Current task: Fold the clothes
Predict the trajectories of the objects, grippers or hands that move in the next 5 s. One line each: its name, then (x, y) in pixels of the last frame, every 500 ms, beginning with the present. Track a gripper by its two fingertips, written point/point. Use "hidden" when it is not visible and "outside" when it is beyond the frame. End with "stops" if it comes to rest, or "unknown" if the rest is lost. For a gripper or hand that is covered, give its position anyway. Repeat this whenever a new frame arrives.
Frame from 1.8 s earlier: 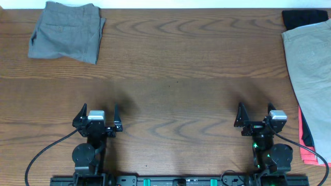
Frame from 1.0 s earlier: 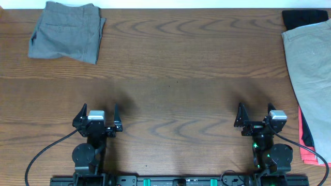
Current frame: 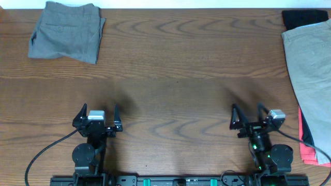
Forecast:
right gripper: (234, 104)/(260, 102) (223, 115)/(235, 105) (243, 90)/(269, 85) (257, 73)/(280, 69) (271, 55)/(291, 54) (273, 54)/(290, 51) (272, 58)/(286, 53) (273, 58)/(287, 52) (275, 56)/(288, 50) (277, 53)/(289, 48) (281, 49)/(290, 45)

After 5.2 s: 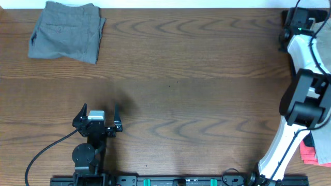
light khaki shorts: (318, 82) (322, 81) (284, 82) (248, 85) (211, 89) (189, 91) (189, 91) (189, 91) (192, 91) (199, 86) (204, 82)
right gripper: (283, 47)/(291, 43) (300, 35)/(303, 34) (237, 37)/(240, 37) (221, 51)/(226, 50) (205, 65)/(211, 62) (204, 79)/(213, 77) (224, 91)/(240, 95) (241, 101)/(258, 107) (247, 99)/(252, 101) (255, 88)/(258, 90) (253, 75)/(260, 78)

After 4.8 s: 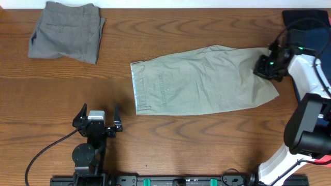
left gripper: (85, 104)/(116, 104) (85, 104)/(116, 104) (85, 104)/(116, 104) (85, 104)/(116, 104) (85, 104)/(116, 104) (96, 103)/(125, 108) (111, 101)/(137, 113) (120, 89)/(138, 97) (127, 78)/(137, 81) (132, 79)/(139, 82) (137, 79)/(143, 83)
right gripper: (254, 72)/(258, 74) (251, 79)/(264, 83) (248, 86)/(270, 91) (251, 77)/(273, 83) (267, 73)/(288, 81) (272, 72)/(292, 81) stops

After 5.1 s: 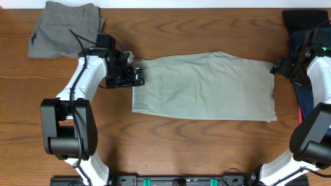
light khaki shorts: (205, 87) (205, 87) (205, 87) (205, 87) (205, 87) (205, 87) (201, 89) (185, 91) (157, 86) (173, 89) (186, 92)
left gripper: (138, 79)/(144, 83) (140, 77)/(147, 80) (142, 76)/(148, 79) (143, 79)/(149, 83) (145, 80)/(151, 83) (144, 82)/(148, 85) (137, 87)/(140, 89) (121, 86)/(123, 88) (105, 60)/(107, 61) (146, 65)/(148, 67) (173, 77)/(175, 78)

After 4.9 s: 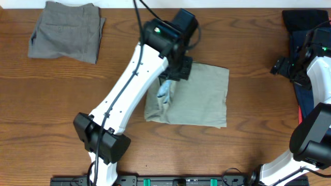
light khaki shorts: (186, 92) (184, 92) (167, 88) (154, 91) (149, 91) (147, 91) (144, 92) (140, 93) stops
left gripper: (176, 77)/(178, 78) (160, 77)/(162, 78) (127, 69)/(130, 70) (122, 69)/(126, 70) (115, 66)/(118, 68) (106, 63)/(109, 64) (92, 62)/(95, 63) (74, 65)/(78, 65) (63, 65)/(68, 69) (59, 75)/(67, 80) (67, 81)/(74, 86)

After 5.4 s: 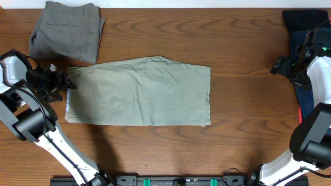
light khaki shorts: (140, 93) (140, 93) (146, 92) (125, 87) (119, 83) (135, 85) (142, 86) (144, 87) stops
left gripper: (68, 83)/(77, 88) (76, 87)/(83, 90) (83, 94)/(86, 96) (67, 78)/(70, 79) (77, 65)/(80, 66) (121, 66)/(123, 67) (145, 71)/(148, 72) (155, 75)/(158, 76) (154, 79)/(158, 79) (159, 94)/(164, 94) (163, 105)/(169, 105)

